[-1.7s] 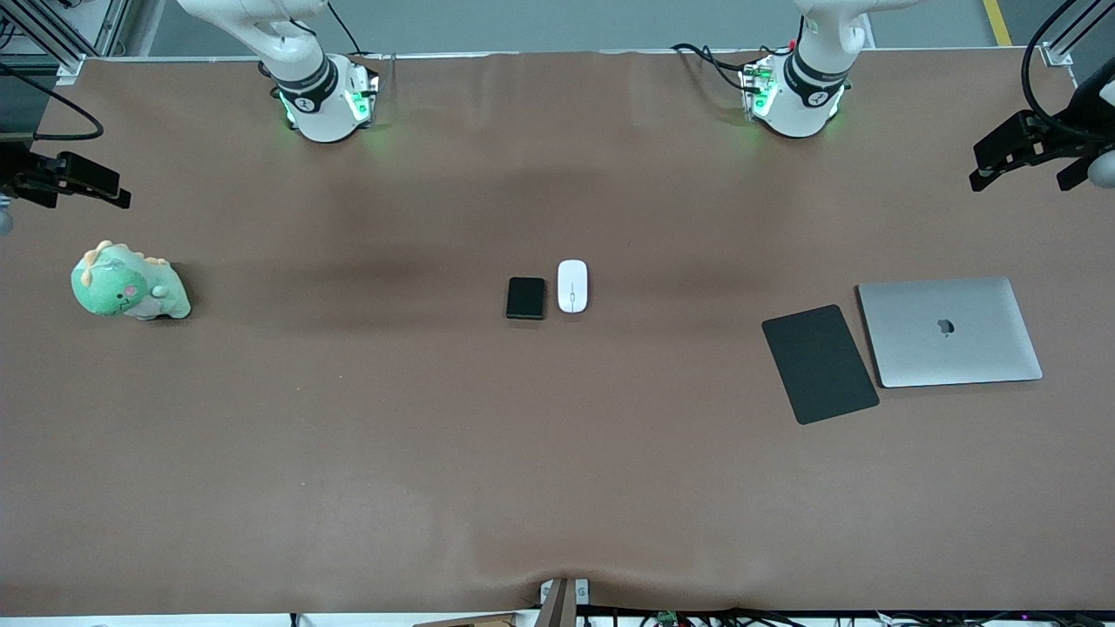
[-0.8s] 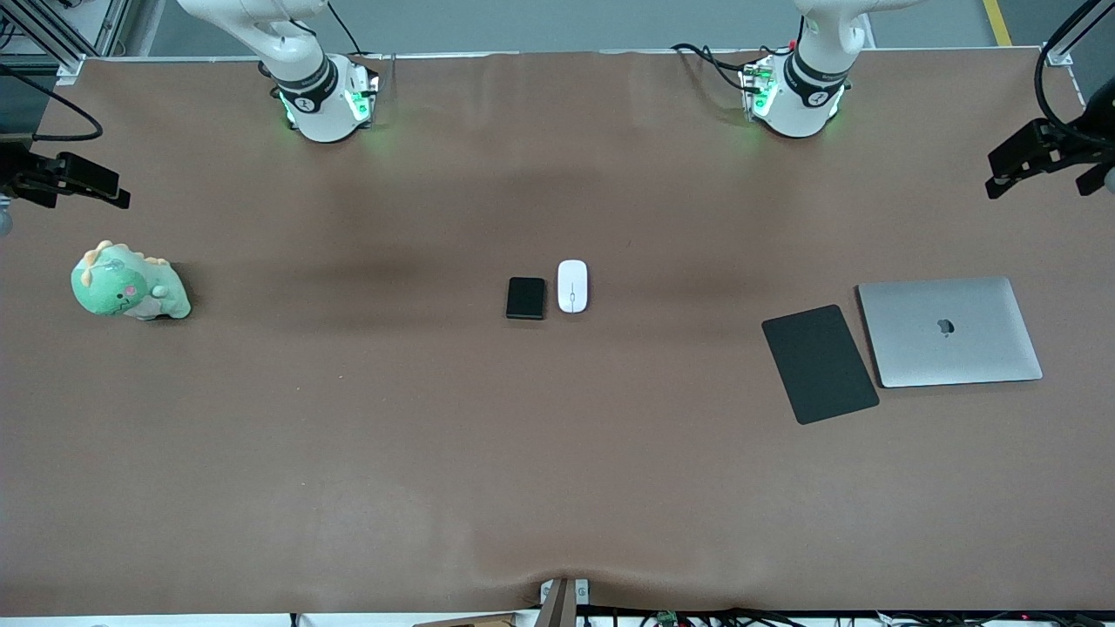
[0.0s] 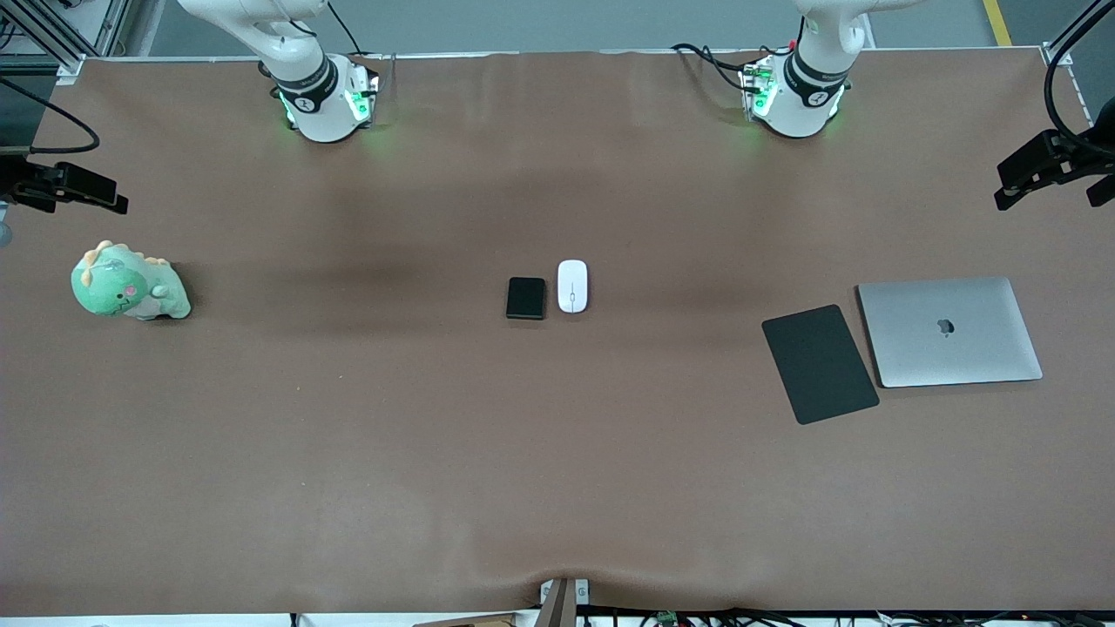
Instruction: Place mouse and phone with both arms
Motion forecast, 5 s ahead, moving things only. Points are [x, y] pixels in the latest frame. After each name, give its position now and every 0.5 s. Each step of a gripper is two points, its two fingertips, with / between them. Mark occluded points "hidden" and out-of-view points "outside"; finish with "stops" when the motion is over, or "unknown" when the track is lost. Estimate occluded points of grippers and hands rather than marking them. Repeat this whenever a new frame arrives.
robot's left gripper: [1001, 204]/[1087, 200] [985, 203]/[1070, 200] [859, 246]/[933, 246] [705, 289]/[763, 289] [621, 294]/[672, 290] [611, 302]/[660, 298] [599, 304]/[647, 300] [578, 301]/[624, 297] [562, 292]/[607, 291] [554, 284]/[595, 285] [555, 281]/[592, 282]
robot's right gripper: [58, 206]/[125, 207] [55, 203]/[122, 204] [58, 203]/[124, 204] [71, 213]/[136, 214] [119, 231]/[181, 228] [167, 243]/[225, 246] [218, 258]/[274, 262] [264, 264]/[318, 269] [287, 272]/[339, 276] [315, 275]/[366, 281] [350, 276]/[400, 283]

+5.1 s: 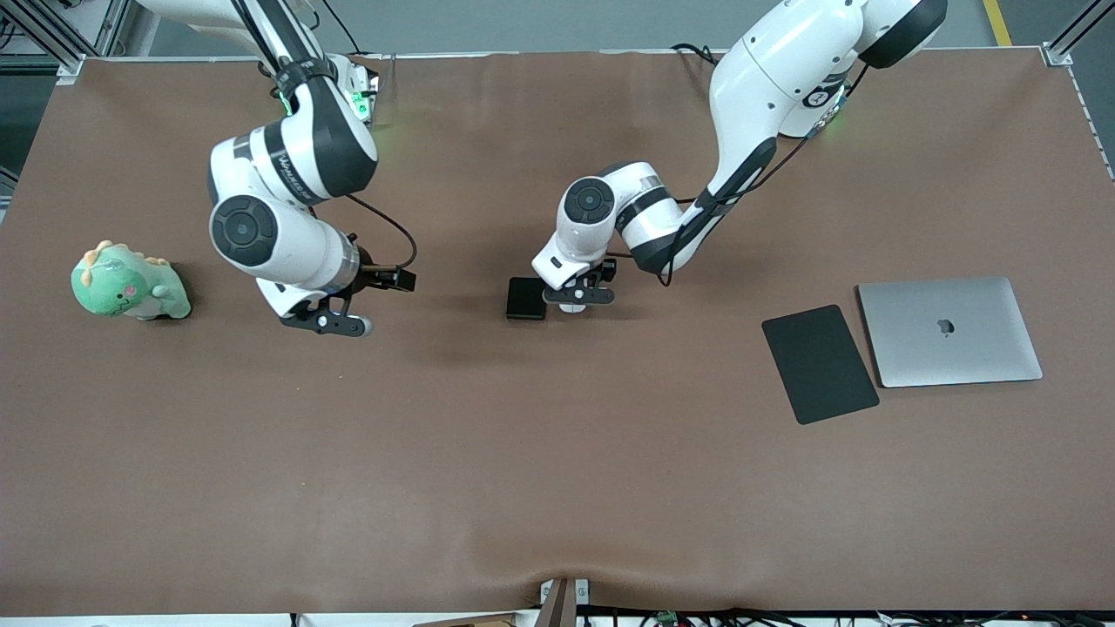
white computer mouse: [571, 286] [581, 303] [680, 355] hidden hidden [814, 372] [821, 374] stops
small black phone: [526, 298] [526, 298] [526, 298] [526, 298] [526, 298] [526, 298] [526, 298] [526, 298] [507, 309] [460, 313] [409, 314]
robot's left gripper: [555, 281]/[591, 282] [563, 295]/[591, 296] [656, 350]/[687, 346] [758, 363]/[790, 358] [799, 373]/[828, 369] [797, 371]/[826, 367] [806, 372]/[837, 368] [826, 396]/[877, 389] [895, 360]/[963, 344] [914, 296]/[990, 288] [946, 216]/[1026, 215]
robot's right gripper: [356, 277]/[406, 284] [401, 281]/[450, 287] [435, 280]/[481, 286] [471, 285]/[515, 289] [491, 290]/[533, 296] [504, 293]/[545, 299] [509, 291]/[550, 297] [513, 292]/[547, 297] [495, 298]/[530, 306] [447, 311]/[482, 319] [395, 303]/[430, 309]

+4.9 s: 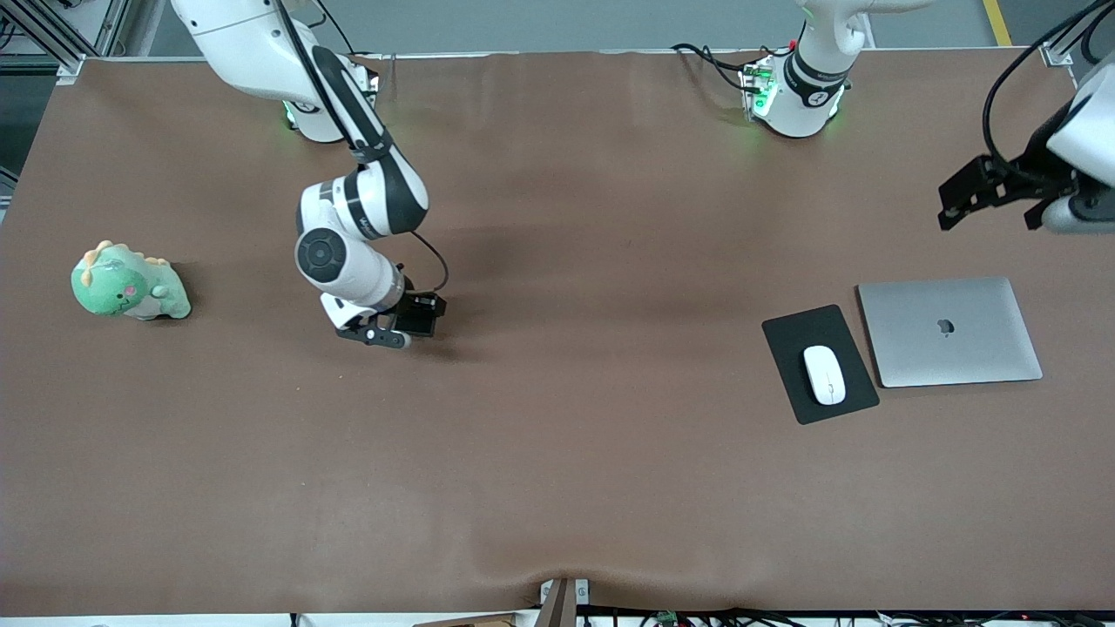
small black phone: [416, 315] [375, 311] [333, 306] [299, 300] [278, 291] [258, 282] stops
robot's left gripper: [944, 226]/[1024, 225] [939, 207]/[1017, 206] [945, 211]/[1022, 209] [947, 211]/[1025, 209] [941, 221]/[1016, 219] [940, 221]/[1016, 220] [944, 221]/[1021, 220] [945, 221]/[1022, 219] [947, 221]/[1024, 219] [954, 225]/[1030, 223] [973, 226]/[1050, 221]
robot's right gripper: [402, 305]/[437, 311] [367, 298]/[402, 304] [331, 296]/[365, 301] [277, 292]/[311, 294] [245, 281]/[280, 282] [242, 277]/[275, 278] [234, 282]/[275, 283] [204, 315]/[248, 312] [153, 326]/[201, 319] [94, 329]/[148, 317] [50, 297]/[111, 280]

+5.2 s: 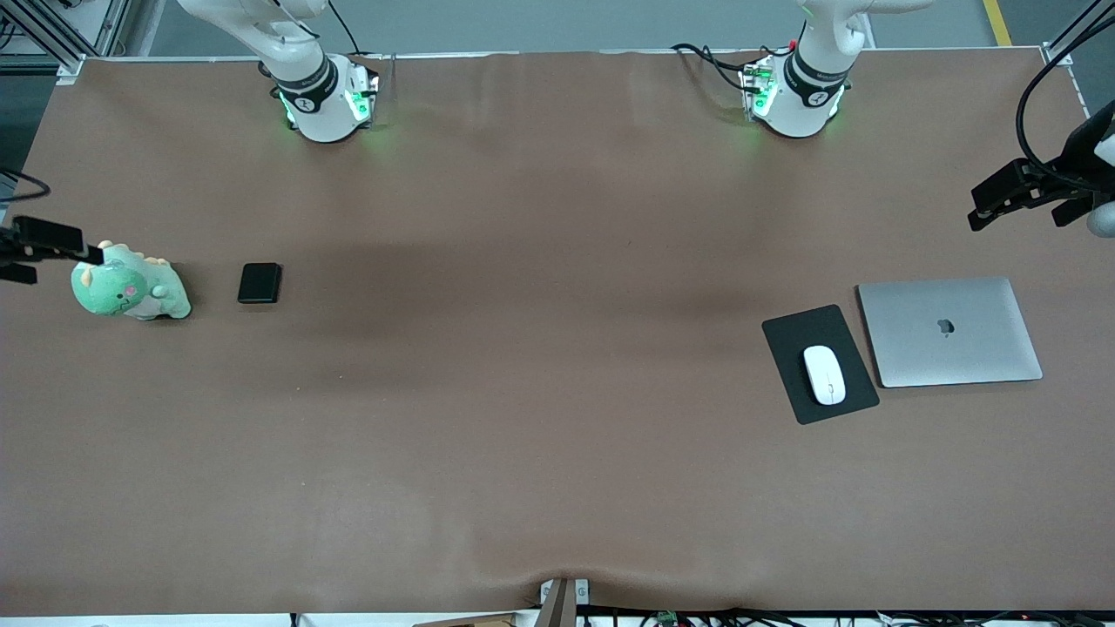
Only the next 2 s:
robot's right gripper: [40, 277]/[102, 260] [4, 217]/[78, 208] [42, 184]/[113, 182] [33, 174]/[104, 174] [27, 173]/[99, 175]

